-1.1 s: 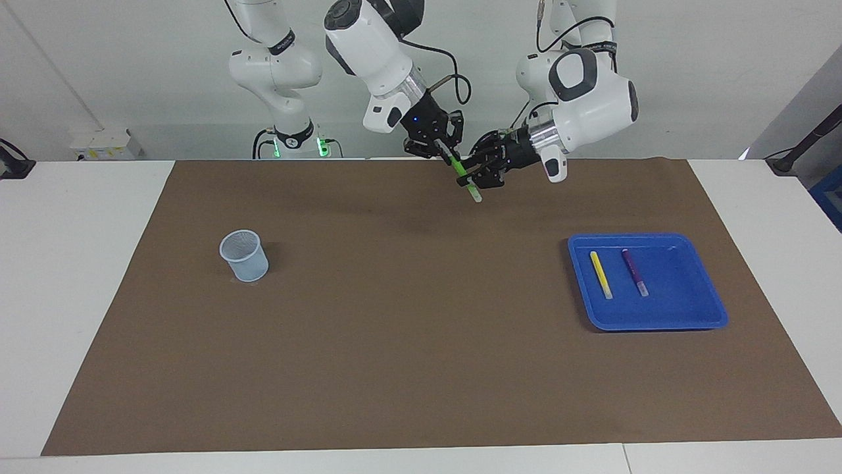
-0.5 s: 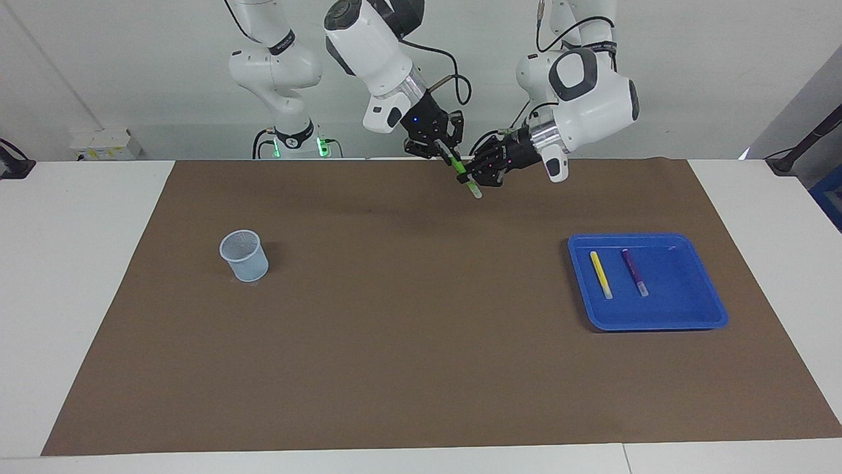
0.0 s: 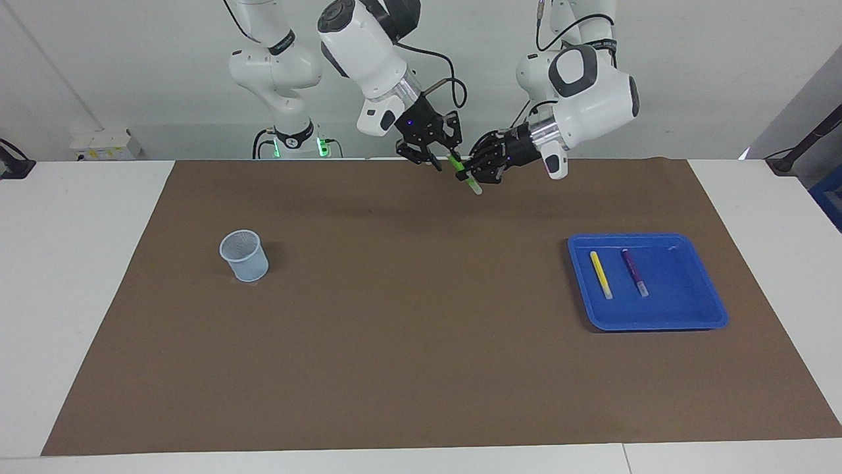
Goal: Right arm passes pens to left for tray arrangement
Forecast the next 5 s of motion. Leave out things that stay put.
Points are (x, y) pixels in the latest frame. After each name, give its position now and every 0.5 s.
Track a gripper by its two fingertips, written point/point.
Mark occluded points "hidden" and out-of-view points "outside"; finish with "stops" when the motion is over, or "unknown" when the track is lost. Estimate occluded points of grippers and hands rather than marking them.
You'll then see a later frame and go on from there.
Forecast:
green pen: (464, 172) (477, 169) (543, 176) (609, 183) (666, 197) (673, 228) (670, 253) (668, 267) (663, 271) stops
robot's left gripper: (458, 178)/(458, 172) (466, 173)/(468, 168) (535, 172)/(541, 171) (617, 177)/(624, 177) (660, 194)/(668, 194) (669, 230)/(676, 230) (664, 253)/(671, 253) (658, 270)/(665, 269) (657, 272)/(670, 271) (654, 270)/(687, 268) (672, 257)/(708, 253)
robot's right gripper: (445, 168)/(459, 161) (391, 192)/(431, 178) (317, 198)/(360, 188) (255, 177)/(301, 170) (228, 183)/(277, 179) (190, 185)/(241, 181) (175, 184)/(225, 182) (167, 183)/(216, 181) stops

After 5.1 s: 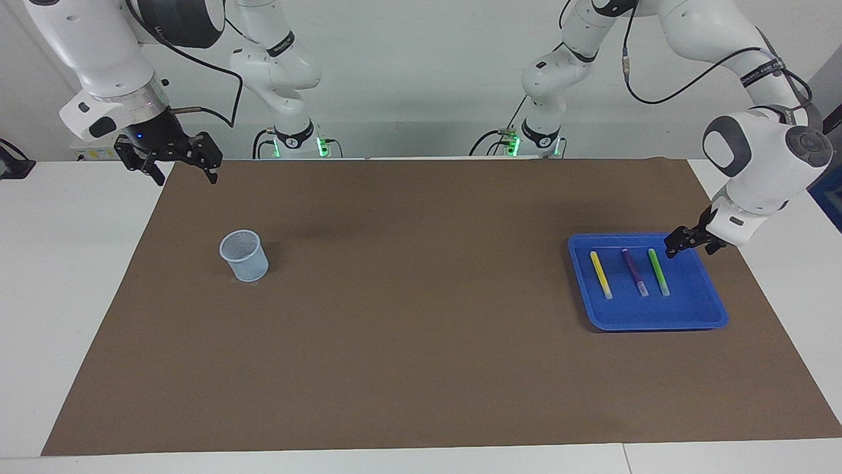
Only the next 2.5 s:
robot's left gripper: (671, 255)/(708, 250) (654, 235)/(693, 226) (636, 198)/(678, 189) (635, 164)/(676, 158) (627, 174)/(666, 169) (626, 174)/(667, 170)

